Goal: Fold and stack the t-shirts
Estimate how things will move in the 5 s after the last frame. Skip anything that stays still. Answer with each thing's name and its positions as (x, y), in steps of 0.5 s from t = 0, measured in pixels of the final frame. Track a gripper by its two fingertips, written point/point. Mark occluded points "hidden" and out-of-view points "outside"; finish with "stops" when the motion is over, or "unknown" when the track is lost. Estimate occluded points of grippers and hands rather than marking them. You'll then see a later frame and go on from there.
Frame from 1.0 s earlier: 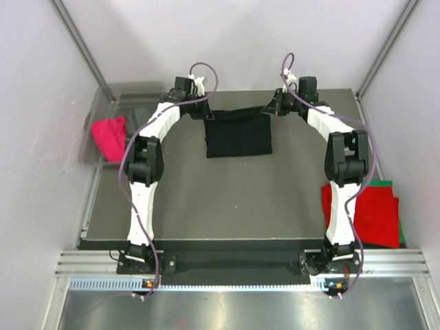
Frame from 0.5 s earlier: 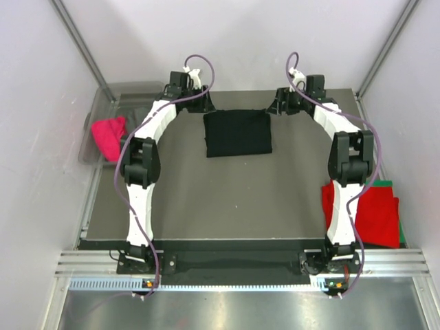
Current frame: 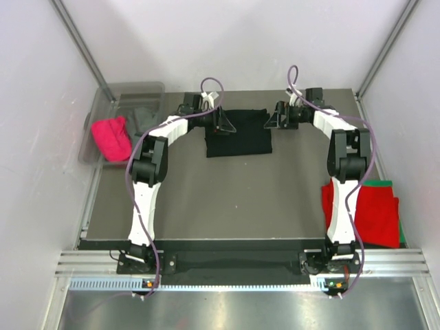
black folded t-shirt: (239, 133) (239, 133) (239, 134) (240, 138) (241, 141) (271, 173) (310, 187) (328, 200) (337, 208) (350, 211) (358, 212)
robot's left gripper: (230, 133)/(235, 131) (232, 138)/(237, 135) (233, 136)/(237, 133) (233, 138)/(238, 135) (214, 110)/(222, 110) (199, 105)/(209, 106) (194, 102)/(205, 104) (195, 104)/(205, 105) (195, 107)/(205, 109) stops
robot's right gripper: (265, 127)/(277, 128) (259, 127)/(269, 131) (253, 128)/(260, 133) (250, 136)/(250, 136) (255, 142)/(255, 142) (284, 179)/(284, 179) (329, 178)/(329, 178) (338, 196)/(338, 196) (354, 205)/(355, 205) (374, 211)/(375, 211) (385, 214)/(386, 214)

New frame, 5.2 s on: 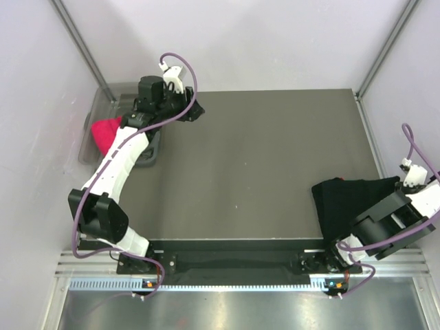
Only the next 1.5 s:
robot's left gripper: (195, 109)/(204, 111) (194, 109)/(204, 110) (186, 112)/(201, 115) (176, 128)/(198, 135)
robot's right gripper: (388, 214)/(389, 214) (386, 205)/(416, 206) (349, 175)/(378, 168) (301, 129)/(323, 123)

